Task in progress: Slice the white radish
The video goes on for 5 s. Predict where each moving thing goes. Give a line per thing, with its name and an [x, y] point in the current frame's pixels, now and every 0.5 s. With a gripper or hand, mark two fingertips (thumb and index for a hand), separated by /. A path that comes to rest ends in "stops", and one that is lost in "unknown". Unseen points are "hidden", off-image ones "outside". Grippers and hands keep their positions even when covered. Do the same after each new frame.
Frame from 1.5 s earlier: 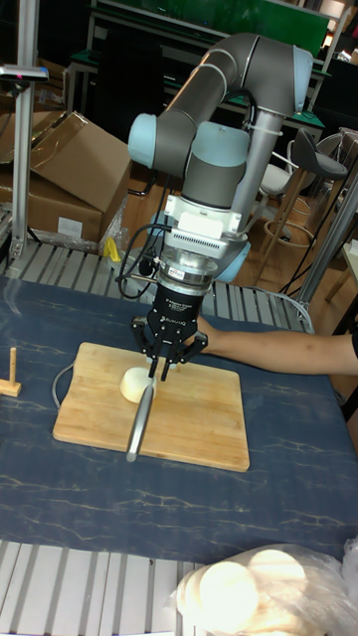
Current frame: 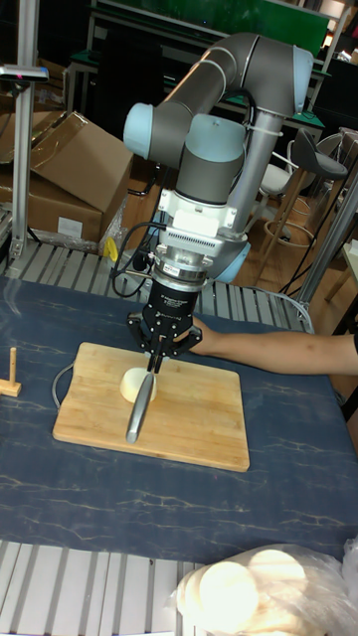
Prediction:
white radish chunk: [138, 385] [138, 384] [137, 383] [136, 383] [136, 383] [135, 383] [135, 381] [135, 379] [135, 378] stops
black two-finger gripper: [149, 371]/[157, 373] [150, 370]/[157, 372] [151, 369]/[157, 371] [151, 369]/[156, 370] [151, 371]/[156, 372] [150, 372]/[155, 373] [150, 370]/[155, 371] [150, 368]/[155, 369] [151, 366]/[156, 367] stops
human hand on the left: [166, 339]/[158, 333] [174, 333]/[165, 326] [182, 327]/[172, 319] [191, 325]/[180, 316] [203, 335]/[192, 326] [209, 342]/[197, 333] [191, 340]/[180, 332] [173, 337]/[163, 330] [169, 335]/[160, 329] stops

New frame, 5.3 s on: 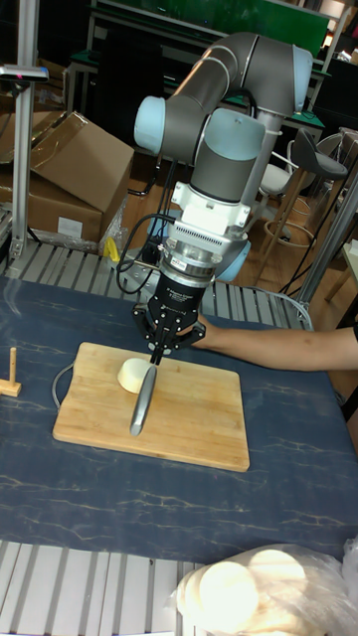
steel knife: [150, 378] [149, 381] [148, 383] [148, 385] [147, 388] [148, 389] [150, 390] [151, 391] [158, 391] [153, 389] [147, 388]
white radish chunk: [136, 376] [135, 379] [133, 382] [133, 384] [133, 387] [133, 387] [133, 387] [133, 387] [138, 389] [135, 388] [129, 386]
black two-finger gripper: [152, 363]/[157, 365] [151, 366]/[156, 367] [150, 368]/[155, 370] [150, 371]/[155, 372] [149, 374]/[154, 376] [150, 376]/[156, 377] [150, 377]/[157, 379] [151, 379]/[159, 381] [154, 379]/[160, 380] [150, 377]/[156, 379] [145, 375]/[150, 377]
human hand on the left: [169, 334]/[159, 327] [168, 336]/[159, 329] [167, 338]/[158, 331] [167, 340]/[158, 333] [168, 343]/[159, 335] [168, 343]/[159, 336] [169, 344]/[160, 337] [169, 345]/[160, 338] [170, 345]/[161, 338] [202, 358]/[194, 350] [241, 374]/[235, 366]

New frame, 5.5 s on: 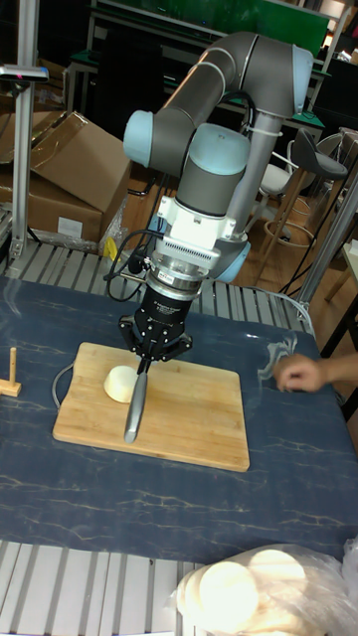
steel knife: [140, 386] [137, 389] [135, 392] [134, 394] [133, 396] [133, 398] [132, 399] [132, 400] [131, 403] [131, 406] [130, 408]
white radish chunk: [123, 384] [120, 388] [118, 391] [117, 393] stops
black two-finger gripper: [139, 373]/[145, 375] [137, 377]/[143, 379] [135, 380]/[141, 382] [134, 382]/[140, 384] [133, 384]/[139, 386] [133, 386]/[138, 387] [132, 387]/[138, 388] [132, 389]/[137, 390] [131, 392]/[136, 393] [130, 393]/[136, 394] [129, 395]/[135, 396]
human hand on the left: [281, 390]/[276, 382] [283, 396]/[281, 388] [285, 400]/[284, 392] stops

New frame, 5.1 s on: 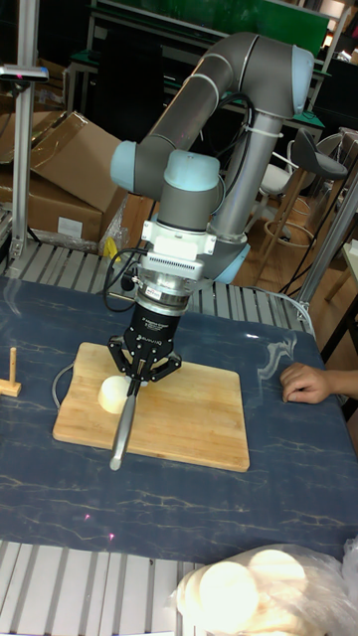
steel knife: [130, 409] [134, 406] [138, 404] [139, 400] [135, 393] [133, 388] [131, 389] [129, 390] [128, 390] [128, 392] [128, 395]
thin white radish slice: [133, 399] [138, 400] [143, 400] [146, 401] stops
black two-finger gripper: [129, 396]/[135, 397] [133, 393]/[139, 394] [137, 390]/[143, 391] [138, 385]/[144, 386] [135, 378]/[140, 379] [132, 372]/[138, 373] [131, 373]/[137, 374] [131, 374]/[136, 376] [130, 376]/[135, 377] [128, 378]/[134, 379] [128, 380]/[133, 381]

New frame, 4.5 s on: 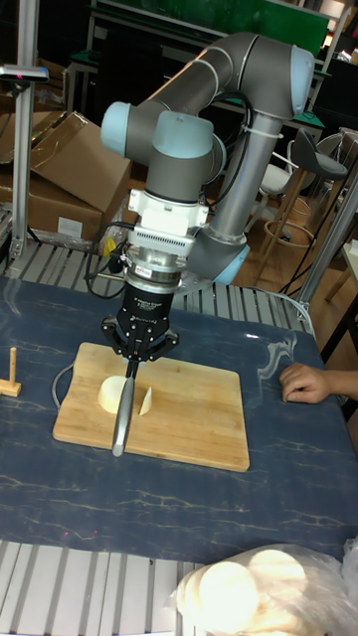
steel knife: [128, 392] [128, 395] [126, 395] [124, 395] [123, 396] [123, 397] [123, 399] [123, 402] [123, 405] [123, 410] [118, 413]
black two-finger gripper: [128, 378]/[134, 379] [128, 380]/[133, 381] [126, 380]/[131, 381] [124, 380]/[130, 381] [124, 381]/[130, 382] [124, 382]/[129, 383] [123, 384]/[129, 385] [123, 387]/[129, 388] [123, 390]/[129, 391] [123, 394]/[128, 395] [118, 397]/[124, 398]

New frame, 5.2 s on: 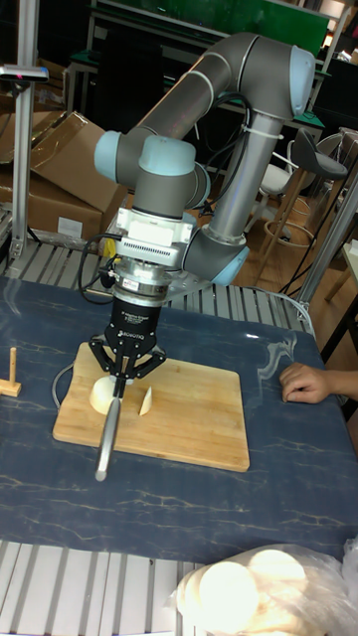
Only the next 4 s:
steel knife: [115, 413] [114, 412] [114, 410] [114, 409] [118, 412] [122, 414] [125, 415] [127, 414] [129, 413]
white radish chunk: [106, 396] [106, 394] [105, 393] [105, 391] [110, 393] [114, 396] [118, 397] stops
black two-finger gripper: [115, 397]/[121, 398] [115, 395]/[120, 396] [114, 394]/[120, 395] [114, 392]/[120, 393] [118, 395]/[124, 396] [123, 397]/[128, 399] [126, 398]/[132, 399] [128, 397]/[135, 398] [130, 395]/[137, 396]
human hand on the left: [285, 400]/[284, 392] [285, 400]/[284, 392] [285, 400]/[284, 392] [285, 400]/[284, 392] [248, 376]/[242, 369] [211, 353]/[201, 346] [183, 340]/[171, 333] [169, 342]/[158, 334] [154, 344]/[145, 336]

